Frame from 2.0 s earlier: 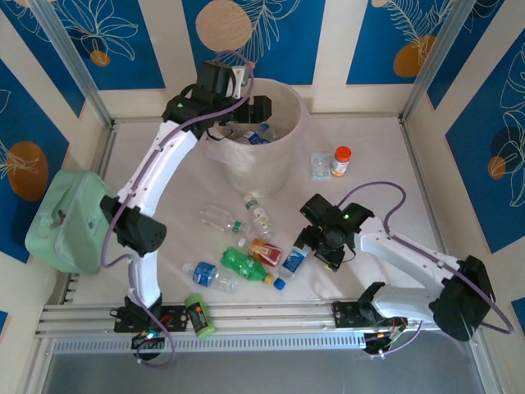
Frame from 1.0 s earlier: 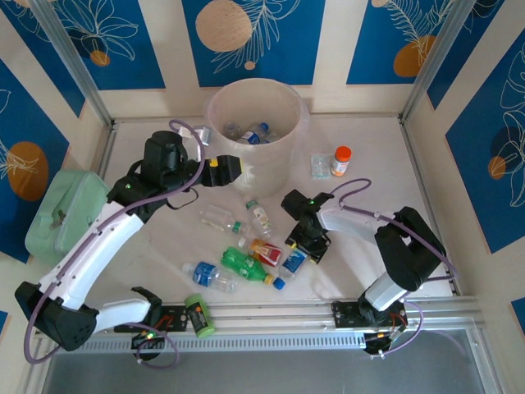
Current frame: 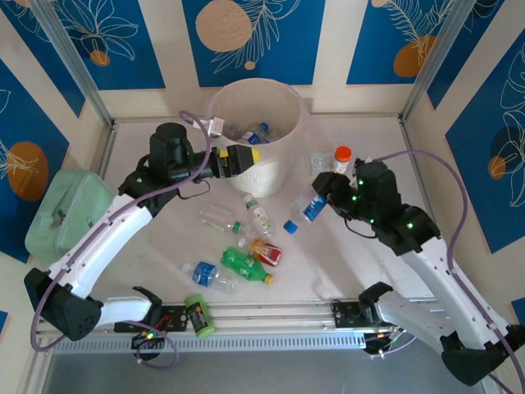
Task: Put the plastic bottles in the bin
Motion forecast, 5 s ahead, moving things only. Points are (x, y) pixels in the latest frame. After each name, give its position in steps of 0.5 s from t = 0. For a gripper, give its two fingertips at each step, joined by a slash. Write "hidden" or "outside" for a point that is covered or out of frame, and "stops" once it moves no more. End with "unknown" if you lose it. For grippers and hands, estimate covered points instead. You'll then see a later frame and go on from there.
clear bottle with blue cap and blue label: (309, 208) (298, 187) (289, 168) (288, 170) (286, 168) (263, 116) (249, 92) (247, 112) (241, 135) (235, 137) (235, 137)
robot's left gripper: (243, 158)/(258, 156) (279, 172)/(287, 171) (280, 173)/(293, 179) (279, 174)/(291, 181) (278, 173)/(288, 179) (256, 123)/(270, 124) (242, 109)/(256, 107) (239, 120)/(257, 118) (232, 115)/(255, 113) (169, 158)/(194, 147) (183, 205)/(203, 187)
robot's right gripper: (316, 182)/(326, 191) (304, 148)/(311, 157) (294, 141)/(302, 150) (291, 142)/(300, 151) (289, 140)/(300, 151) (321, 151)/(342, 171) (314, 194)/(336, 211) (309, 197)/(332, 214) (307, 195)/(330, 212) (292, 199)/(316, 212) (283, 200)/(308, 211)

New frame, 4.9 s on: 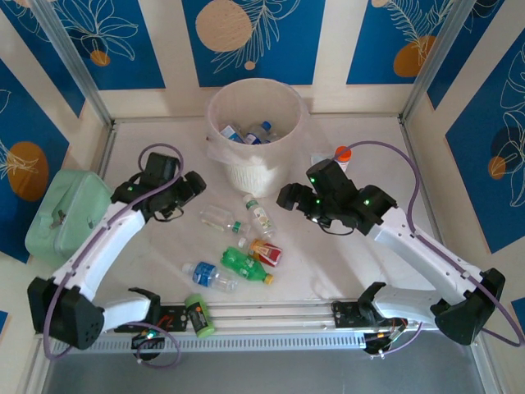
wide clear bottle with green neck band: (223, 220) (223, 220) (223, 220) (224, 220) (225, 217) (234, 185) (244, 144) (251, 133) (254, 133) (258, 126) (262, 118)
robot's left gripper: (177, 203)/(198, 186) (192, 218)/(210, 198) (200, 223)/(216, 203) (205, 224)/(218, 208) (207, 221)/(218, 208) (213, 186)/(222, 173) (227, 138)/(231, 131) (240, 117)/(235, 110) (248, 117)/(241, 111) (249, 116)/(242, 108) (208, 131)/(221, 122)
robot's right gripper: (284, 200)/(309, 211) (283, 201)/(308, 211) (283, 201)/(308, 212) (283, 201)/(308, 212) (284, 200)/(309, 211) (275, 184)/(298, 195) (262, 148)/(281, 161) (252, 129)/(266, 142) (241, 124)/(251, 133) (243, 122)/(253, 129) (252, 114)/(265, 121)

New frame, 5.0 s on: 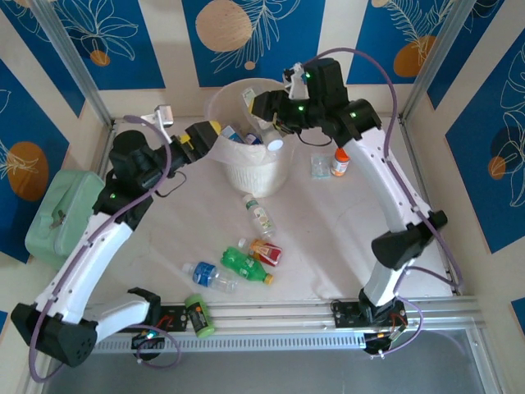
wide clear bottle with green neck band: (262, 118) (260, 125) (254, 132) (250, 136) (249, 136) (249, 136) (249, 136) (249, 136) (249, 136) hidden hidden
water bottle with white cap and blue label: (211, 277) (211, 277) (211, 277) (211, 277) (211, 277) (211, 277) (214, 265) (217, 250) (230, 196) (246, 157) (252, 149)
robot's left gripper: (202, 134)/(217, 125) (173, 193)/(196, 179) (157, 242)/(178, 226) (168, 269)/(182, 252) (176, 270)/(188, 251) (179, 278)/(191, 259) (189, 268)/(195, 258) (196, 245)/(200, 238) (208, 169)/(212, 164) (234, 125)/(235, 120) (241, 114)/(240, 110)
robot's right gripper: (252, 111)/(265, 118) (251, 112)/(268, 118) (251, 105)/(274, 112) (248, 159)/(273, 158) (263, 205)/(289, 204) (264, 197)/(289, 198) (266, 196)/(290, 197) (277, 194)/(302, 198) (282, 174)/(304, 184) (269, 152)/(287, 163) (247, 143)/(265, 150)

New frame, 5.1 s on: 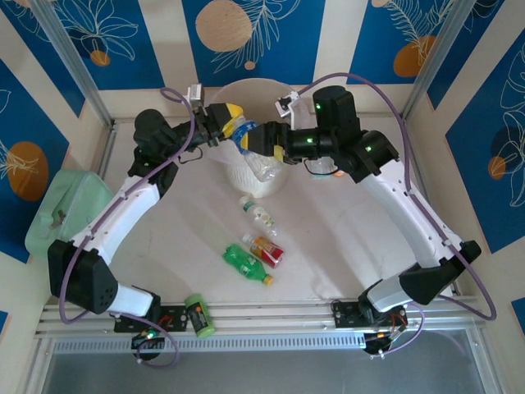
water bottle with white cap and blue label: (253, 149) (255, 140) (258, 129) (261, 117) (266, 114) (269, 123) (268, 120) (271, 117) stops
robot's left gripper: (241, 115)/(240, 111) (242, 116)/(241, 112) (241, 125)/(241, 107) (197, 130)/(206, 113) (211, 177)/(231, 167) (206, 209)/(228, 195) (225, 220)/(248, 209) (243, 221)/(267, 209) (248, 227)/(271, 215) (250, 226)/(271, 216) (252, 226)/(267, 219)
robot's right gripper: (243, 144)/(261, 150) (244, 148)/(258, 151) (246, 143)/(258, 146) (255, 111)/(267, 116) (259, 99)/(273, 104) (260, 100)/(282, 106) (265, 105)/(289, 110) (297, 161)/(320, 164) (304, 195)/(326, 199) (306, 200)/(327, 204) (305, 201)/(327, 205)

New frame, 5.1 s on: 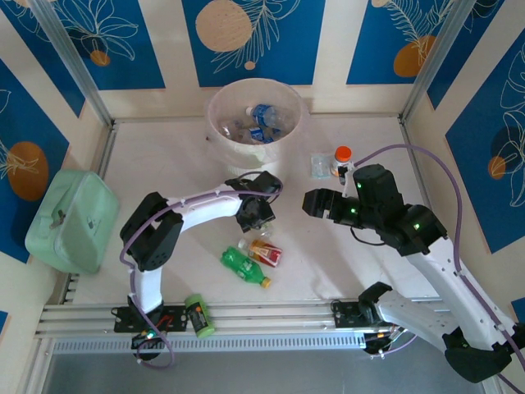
clear bottle with white label and green band: (259, 216) (266, 213) (279, 195) (259, 144) (241, 107) (235, 105) (247, 117) (258, 127) (264, 129) stops
robot's left gripper: (252, 226)/(267, 220) (260, 220)/(275, 216) (275, 202)/(288, 206) (265, 154)/(279, 158) (239, 109)/(254, 104) (227, 107)/(243, 101) (228, 119)/(251, 111) (213, 112)/(239, 103) (190, 166)/(216, 156) (202, 232)/(224, 219) (187, 206)/(211, 193)
robot's right gripper: (306, 201)/(327, 205) (312, 194)/(333, 201) (320, 173)/(338, 183) (318, 178)/(337, 189) (303, 202)/(323, 212) (294, 208)/(315, 215) (293, 204)/(315, 212) (290, 203)/(314, 211) (267, 231)/(293, 230) (266, 230)/(294, 229) (258, 244)/(285, 234)

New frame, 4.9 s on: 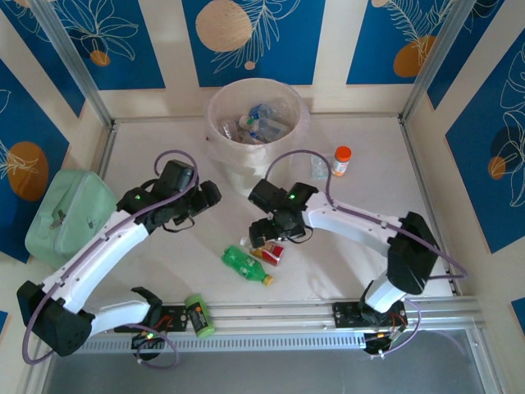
bottle with red and gold label: (263, 250) (264, 250) (268, 248) (273, 244) (272, 227) (271, 175) (262, 120) (249, 113) (252, 109) stops
robot's left gripper: (190, 209)/(214, 196) (183, 210)/(207, 196) (183, 211)/(207, 198) (186, 211)/(208, 197) (200, 192)/(220, 181) (205, 174)/(224, 166) (204, 181)/(223, 173) (210, 208)/(237, 203) (207, 232)/(235, 226) (206, 259)/(230, 244) (217, 267)/(240, 249)
robot's right gripper: (261, 241)/(289, 234) (256, 249)/(281, 236) (262, 253)/(284, 241) (267, 249)/(284, 241) (261, 229)/(279, 224) (265, 164)/(282, 168) (257, 108)/(271, 118) (247, 95)/(266, 110) (275, 130)/(295, 141) (294, 194)/(315, 201) (298, 205)/(319, 212)

